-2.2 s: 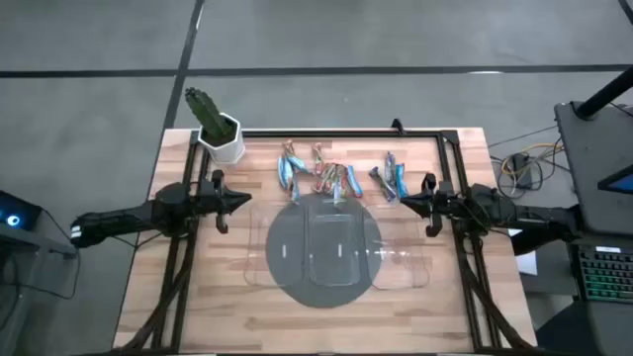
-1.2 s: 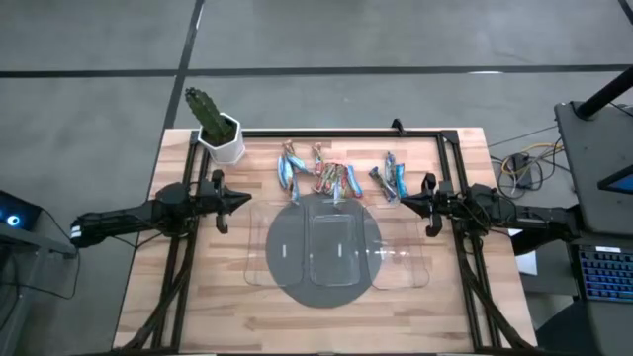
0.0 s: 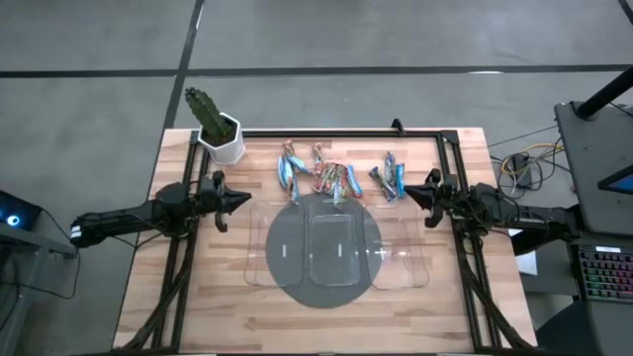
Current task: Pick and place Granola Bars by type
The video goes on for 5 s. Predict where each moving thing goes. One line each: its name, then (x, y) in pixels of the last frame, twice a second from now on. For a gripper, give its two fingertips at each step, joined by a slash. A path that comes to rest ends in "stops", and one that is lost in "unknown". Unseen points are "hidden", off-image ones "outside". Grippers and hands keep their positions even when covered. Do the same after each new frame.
robot's left gripper: (254, 199)/(254, 199) (250, 191)/(250, 191) (229, 170)/(229, 170) (197, 146)/(197, 146) (192, 121)/(192, 121) (218, 116)/(218, 116) (253, 129)/(253, 129) (272, 137)/(272, 137) (265, 137)/(265, 137) stops
robot's right gripper: (404, 187)/(404, 187) (407, 182)/(407, 182) (425, 170)/(425, 170) (463, 149)/(463, 149) (477, 110)/(477, 109) (455, 100)/(455, 100) (429, 111)/(429, 111) (415, 120)/(415, 120) (411, 128)/(411, 128) (416, 131)/(418, 130) (409, 132)/(422, 125)

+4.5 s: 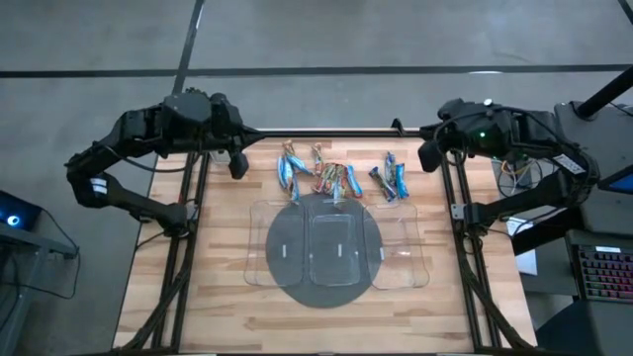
robot's right gripper: (417, 132)/(419, 131) (408, 132)/(422, 124) (401, 134)/(421, 126) (391, 148)/(408, 142) (390, 159)/(406, 152) (370, 158)/(381, 148) (355, 159)/(366, 150) (349, 175)/(361, 167) (344, 175)/(355, 169) (345, 184)/(355, 177) (348, 182)/(352, 179)

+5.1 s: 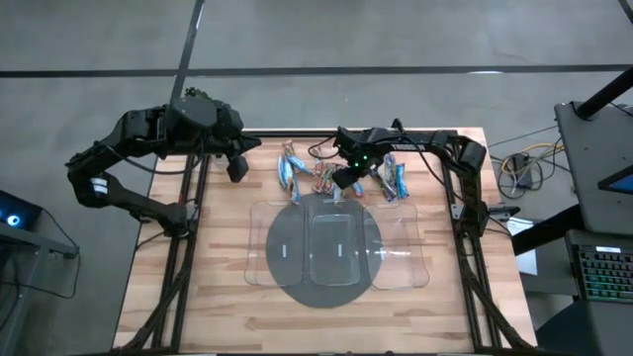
blue wrapped granola bar: (354, 181) (350, 173) (336, 163) (307, 156) (287, 182) (277, 214) (275, 227) (274, 232) (272, 237) stops
robot's left gripper: (260, 142)/(260, 142) (260, 142)/(260, 142) (258, 141)/(258, 141) (239, 138)/(239, 138) (213, 147)/(213, 147) (208, 154)/(208, 154) (206, 152)/(206, 152) (206, 152)/(206, 152) (212, 153)/(212, 153) (232, 147)/(232, 147) (262, 144)/(262, 144)
robot's right gripper: (348, 181)/(351, 179) (349, 178)/(350, 178) (335, 162)/(336, 162) (308, 162)/(308, 161) (290, 188)/(290, 187) (277, 221)/(277, 221) (277, 226)/(278, 224) (275, 228)/(276, 219) (282, 199)/(282, 195) (342, 147)/(342, 147) (378, 140)/(378, 140)

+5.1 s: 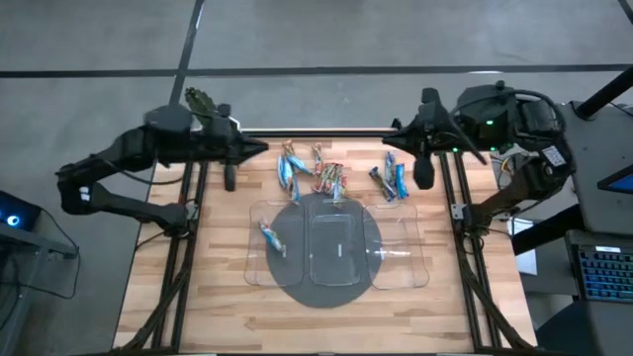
robot's left gripper: (267, 145)/(267, 145) (274, 143)/(274, 143) (296, 130)/(296, 134) (305, 123)/(308, 140) (307, 105)/(319, 113) (308, 100)/(322, 103) (307, 86)/(322, 88) (302, 115)/(316, 118) (305, 129)/(319, 130) (307, 140)/(321, 140) (309, 146)/(321, 146)
robot's right gripper: (384, 140)/(384, 140) (410, 148)/(410, 148) (400, 162)/(400, 162) (404, 161)/(404, 160) (404, 158)/(404, 158) (402, 161)/(402, 161) stops

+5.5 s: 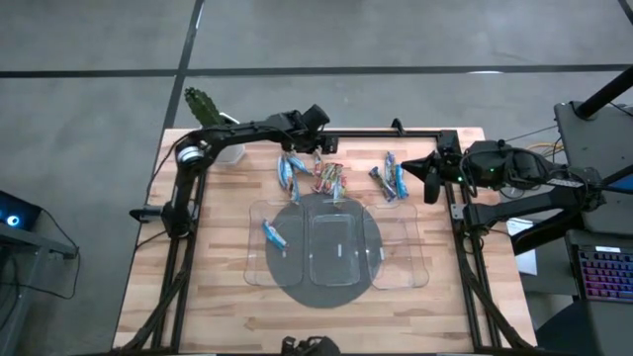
blue and red granola bar: (318, 160) (318, 160) (318, 160) (318, 160) (318, 160) (319, 160) (318, 160) (312, 164) (306, 167) (300, 176) (290, 204)
robot's left gripper: (316, 149)/(329, 150) (315, 149)/(328, 150) (310, 150)/(323, 152) (309, 152)/(322, 154) (313, 156)/(323, 156) (316, 158)/(321, 158) (318, 157)/(321, 158) (327, 138)/(330, 139) (315, 137)/(318, 138) (301, 181)/(302, 184) (278, 222)/(279, 225)

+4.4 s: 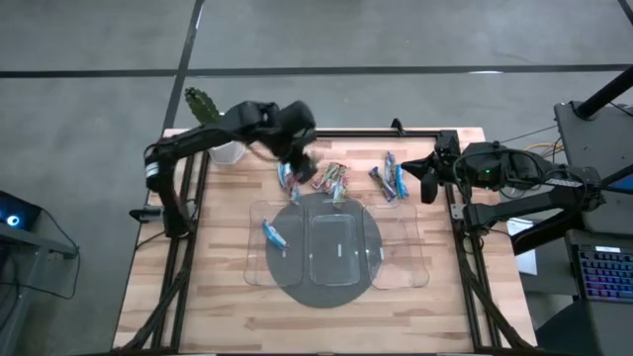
blue and red granola bar: (302, 170) (292, 198) (283, 226) (277, 243) stops
robot's left gripper: (306, 167)/(308, 170) (278, 218)/(278, 222) (274, 229)/(274, 233) (276, 227)/(277, 236) (289, 224)/(289, 224) (283, 174)/(283, 174) (271, 166)/(271, 166) (271, 160)/(271, 160) (252, 157)/(252, 157) (241, 155)/(241, 155) (241, 155)/(241, 155)
robot's right gripper: (402, 165)/(402, 165) (399, 166)/(399, 166) (397, 168)/(397, 168) (396, 168)/(396, 168) (397, 165)/(397, 165) (389, 147)/(389, 147) (380, 129)/(380, 129) (358, 131)/(358, 131) (353, 144)/(356, 143) (349, 163)/(360, 163) (342, 172)/(357, 174)

